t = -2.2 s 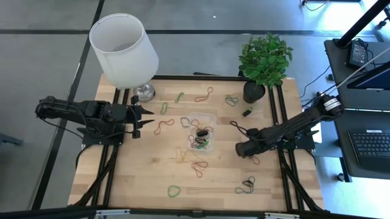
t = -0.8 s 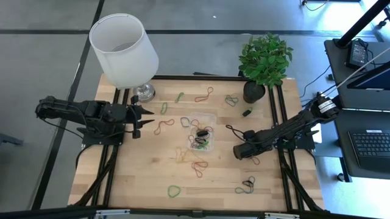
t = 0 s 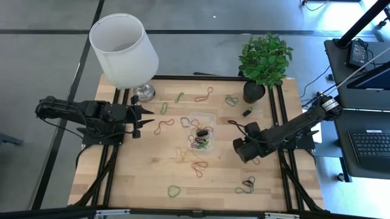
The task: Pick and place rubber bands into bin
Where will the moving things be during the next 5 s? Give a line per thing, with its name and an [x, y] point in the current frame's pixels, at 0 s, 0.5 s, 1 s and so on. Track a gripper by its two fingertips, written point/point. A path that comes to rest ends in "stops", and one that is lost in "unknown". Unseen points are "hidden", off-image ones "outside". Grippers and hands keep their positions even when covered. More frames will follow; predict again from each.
robot's left gripper: [154, 114]/[155, 120] [155, 114]/[155, 120] [154, 114]/[155, 120] [154, 113]/[155, 119] [154, 115]/[155, 120] [154, 115]/[155, 120] [154, 112]/[155, 117] [163, 112]/[164, 117] [168, 111]/[169, 114] [164, 116]/[166, 121] [160, 123]/[163, 127]
robot's right gripper: [249, 140]/[249, 140] [241, 136]/[241, 136] [218, 118]/[218, 118] [207, 123]/[207, 123] [205, 125]/[207, 124] [204, 127]/[208, 123] [204, 125]/[207, 122] [215, 116]/[215, 115] [247, 129]/[247, 128] [251, 133]/[251, 132] [251, 133]/[251, 132]

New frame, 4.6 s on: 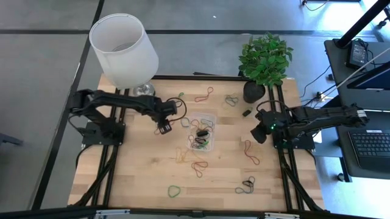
red rubber band: [163, 126] [163, 126] hidden hidden hidden hidden hidden [202, 129] stops
robot's left gripper: [163, 118]/[166, 123] [160, 124]/[162, 127] [173, 113]/[173, 113] [198, 109]/[198, 110] [200, 127]/[200, 127] [201, 127]/[201, 130] [202, 116]/[202, 122] [191, 109]/[191, 111] [172, 118]/[172, 118] [163, 115]/[163, 115] [161, 114]/[161, 114]
robot's right gripper: [251, 133]/[251, 132] [251, 132]/[251, 132] [250, 132]/[251, 132] [248, 131]/[249, 130] [248, 130]/[248, 130] [248, 130]/[248, 130] [248, 130]/[248, 130] [248, 130]/[248, 130] [243, 127]/[243, 127] [222, 119]/[222, 119] [211, 103]/[211, 103]

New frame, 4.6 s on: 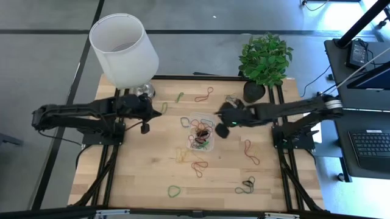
robot's right gripper: [218, 116]/[218, 116] [210, 100]/[210, 100] [225, 98]/[225, 98] [227, 99]/[229, 96] [227, 100]/[229, 98] [227, 102]/[228, 101] [225, 102]/[225, 102] [226, 94]/[226, 94] [220, 95]/[220, 95] [201, 112]/[201, 112] [195, 131]/[195, 131]

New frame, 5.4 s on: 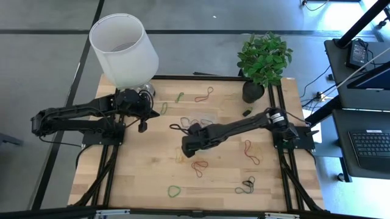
robot's left gripper: [160, 115]/[160, 115] [158, 117]/[158, 117] [159, 123]/[159, 123] [166, 130]/[166, 130] [177, 142]/[177, 142] [179, 145]/[179, 149] [178, 151]/[178, 151] [177, 151]/[177, 151] [189, 139]/[189, 139] [196, 125]/[196, 125] [201, 134]/[201, 134]
robot's right gripper: [197, 142]/[197, 142] [197, 144]/[201, 142] [203, 142]/[208, 138] [218, 141]/[221, 135] [241, 150]/[245, 146] [242, 154]/[244, 150] stops

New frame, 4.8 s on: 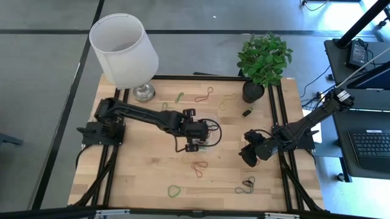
robot's left gripper: [198, 130]/[198, 131] [204, 139]/[204, 140] [203, 134]/[204, 138] [190, 127]/[190, 128] [186, 105]/[186, 105] [180, 91]/[182, 95] [182, 95]/[185, 99] [182, 100]/[183, 101] [184, 98]/[184, 98] [179, 95]/[181, 96] [179, 94]/[183, 97]
robot's right gripper: [239, 155]/[242, 151] [239, 155]/[242, 151] [239, 155]/[242, 151] [239, 154]/[241, 151] [236, 148]/[239, 145] [234, 141]/[237, 138] [233, 134]/[236, 132] stops

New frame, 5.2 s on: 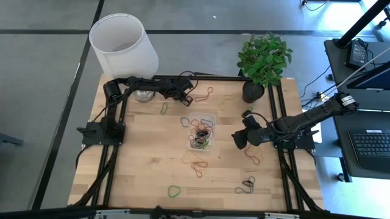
robot's left gripper: [179, 97]/[182, 98] [182, 101]/[182, 101] [194, 114]/[194, 114] [201, 133]/[201, 133] [199, 131]/[201, 134] [197, 130]/[198, 135] [177, 131]/[177, 131] [160, 134]/[160, 134] stops
robot's right gripper: [232, 136]/[235, 134] [232, 136]/[235, 134] [232, 136]/[235, 134] [232, 141]/[235, 138] [235, 148]/[237, 145] [235, 148]/[238, 145] [237, 148]/[237, 148] [254, 150]/[254, 150] [260, 149]/[265, 147] [257, 150]/[261, 148] [258, 150]/[259, 150]

